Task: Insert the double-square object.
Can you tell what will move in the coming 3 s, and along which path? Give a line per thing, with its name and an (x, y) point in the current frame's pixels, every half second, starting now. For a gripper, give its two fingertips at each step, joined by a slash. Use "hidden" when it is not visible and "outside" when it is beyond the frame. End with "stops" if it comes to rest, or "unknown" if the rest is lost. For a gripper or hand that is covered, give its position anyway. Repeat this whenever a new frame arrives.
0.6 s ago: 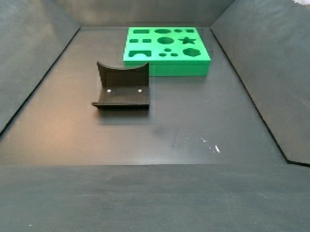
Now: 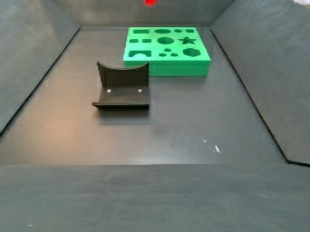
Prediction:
red double-square peg: (151, 2) (147, 7) (144, 11) (140, 16) (140, 19) (140, 22) (140, 24)
robot gripper: outside outside outside (149, 15)/(149, 12) (148, 19)/(148, 15) (148, 22)/(148, 18) (147, 24)/(147, 20)

